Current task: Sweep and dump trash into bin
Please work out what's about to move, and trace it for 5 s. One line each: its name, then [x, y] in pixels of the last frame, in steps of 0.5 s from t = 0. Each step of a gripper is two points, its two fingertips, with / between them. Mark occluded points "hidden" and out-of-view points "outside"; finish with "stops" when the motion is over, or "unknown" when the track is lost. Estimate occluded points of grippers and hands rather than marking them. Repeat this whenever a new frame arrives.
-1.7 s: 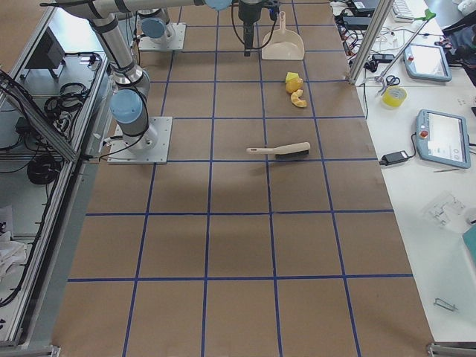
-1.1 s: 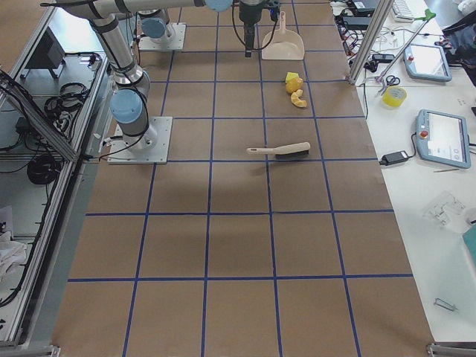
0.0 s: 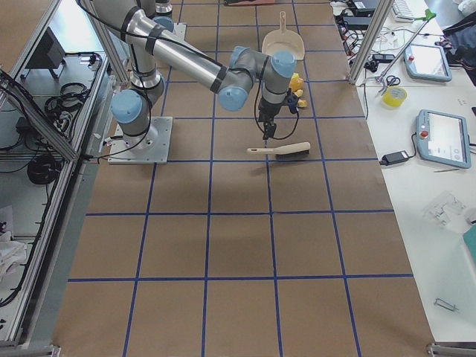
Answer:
beige hand brush: [283, 150] [283, 150] [283, 150] [284, 148] [285, 143] [287, 135] [288, 119] [288, 107] [287, 99] [285, 94] [284, 88]
yellow sponge piece: [292, 77] [292, 77] [292, 77] [292, 77] [292, 77] [292, 77] [292, 77] [292, 77] [291, 77] [287, 73] [284, 70]
round golden bread roll: [294, 85] [294, 85] [294, 85] [294, 85] [294, 85] [294, 85] [294, 85] [294, 85] [293, 84] [290, 79] [287, 76]
small croissant: [297, 99] [297, 99] [297, 99] [297, 99] [297, 99] [297, 99] [297, 99] [297, 97] [297, 94] [295, 89] [293, 85]
robot's left gripper: outside [288, 3]/[273, 4] [293, 13]/[278, 13] [291, 17]/[276, 17] [289, 21]/[275, 21] [287, 24]/[275, 24] [284, 25]/[279, 25] stops
robot's right gripper: [260, 123]/[264, 140] [255, 143]/[260, 158] [253, 148]/[259, 162] [253, 151]/[257, 160] [255, 150]/[256, 155] [258, 133]/[259, 137] [261, 112]/[261, 115] [259, 101]/[259, 104] [260, 94]/[260, 97] [259, 89]/[259, 92] [257, 82]/[257, 85]

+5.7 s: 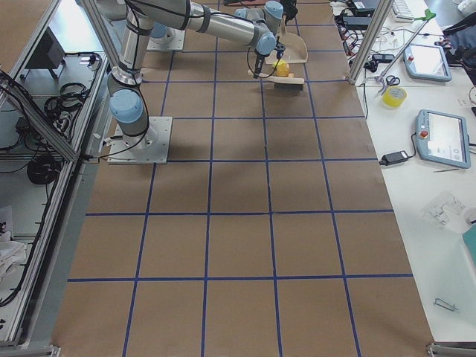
beige hand brush: [281, 80] [281, 74] [280, 69] [278, 65] [277, 60] [275, 54] [275, 47] [276, 48] [278, 49] [280, 56] [283, 74]
yellow sponge piece: [279, 65] [274, 62] [272, 59] [273, 55] [273, 52] hidden hidden hidden hidden hidden hidden
round golden bread roll: [283, 71] [279, 66] [279, 62] [279, 58] [280, 55] [282, 50] [284, 45] [285, 44] [285, 44] [286, 44] hidden
small croissant: [291, 78] [290, 72] [291, 69] [293, 67] [295, 65] [296, 60] [297, 55] [298, 55] [298, 55] [299, 55] hidden
robot's right gripper: [256, 75]/[255, 78] [256, 69]/[256, 72] [255, 63]/[254, 66] [253, 57]/[252, 60] [254, 52]/[253, 55] [251, 47]/[250, 50] [251, 35]/[250, 39] [252, 30]/[250, 34] [253, 34]/[251, 37] [256, 41]/[255, 45] [260, 58]/[259, 61]

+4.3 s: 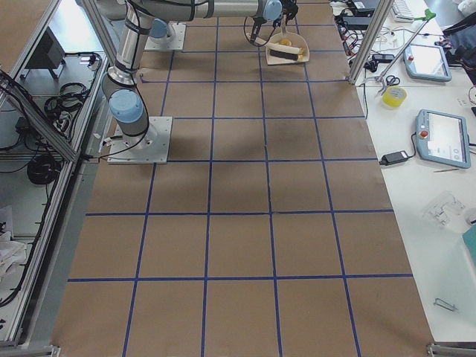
beige hand brush: [279, 49] [282, 67] [284, 85] [287, 102] [289, 118] [291, 134] [291, 144] [289, 146] stops
robot's left gripper: [285, 27]/[280, 27] [285, 25]/[280, 25] [283, 13]/[277, 13] outside outside outside outside outside outside stops
robot's right gripper: [253, 39]/[252, 42] [260, 48]/[259, 52] [259, 71]/[258, 75] [256, 95]/[256, 100] [254, 121]/[254, 126] [262, 136]/[262, 140] [263, 140]/[264, 144] [260, 143]/[260, 148] stops

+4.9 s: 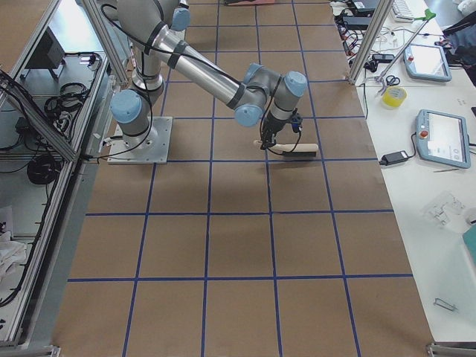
robot's right gripper: [261, 145]/[262, 150] [261, 145]/[261, 150] [260, 146]/[260, 151] [260, 146]/[260, 151] [259, 145]/[260, 152] [260, 140]/[262, 154] [265, 120]/[268, 137] [264, 80]/[266, 97] [261, 47]/[260, 61] [259, 38]/[258, 52] [266, 29]/[266, 43]

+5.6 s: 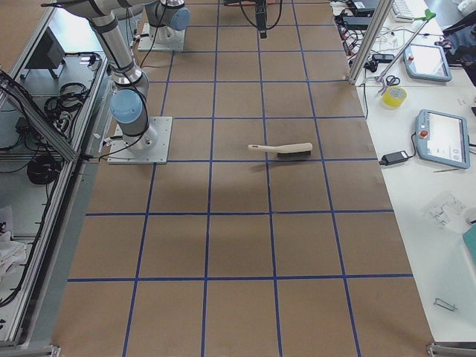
beige dustpan: hidden hidden hidden hidden hidden hidden [290, 24] [289, 32] [289, 37] [289, 42] [288, 44]
robot's left gripper: outside outside outside outside outside outside [299, 7]/[294, 6] [297, 16]/[292, 15] [293, 21]/[288, 20] stops
robot's right gripper: [264, 24]/[264, 38] [259, 21]/[258, 36] [248, 19]/[247, 33] [245, 21]/[244, 35] [252, 39]/[254, 53] [256, 37]/[257, 51] [260, 22]/[262, 36] [260, 20]/[263, 34] [274, 38]/[280, 52] stops

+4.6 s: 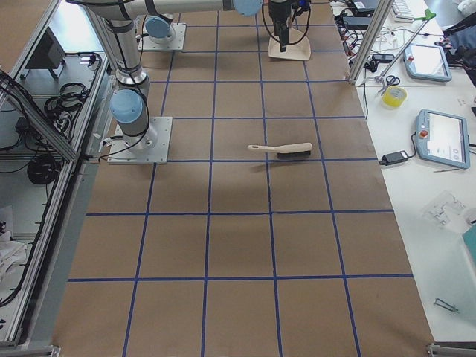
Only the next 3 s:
robot's left gripper: [292, 23]/[286, 22] [295, 23]/[285, 21] [296, 23]/[284, 23] [287, 2]/[276, 5] outside outside outside
robot's right gripper: [278, 37]/[283, 52] [275, 38]/[279, 53] [267, 39]/[271, 54] [257, 39]/[261, 53] stops

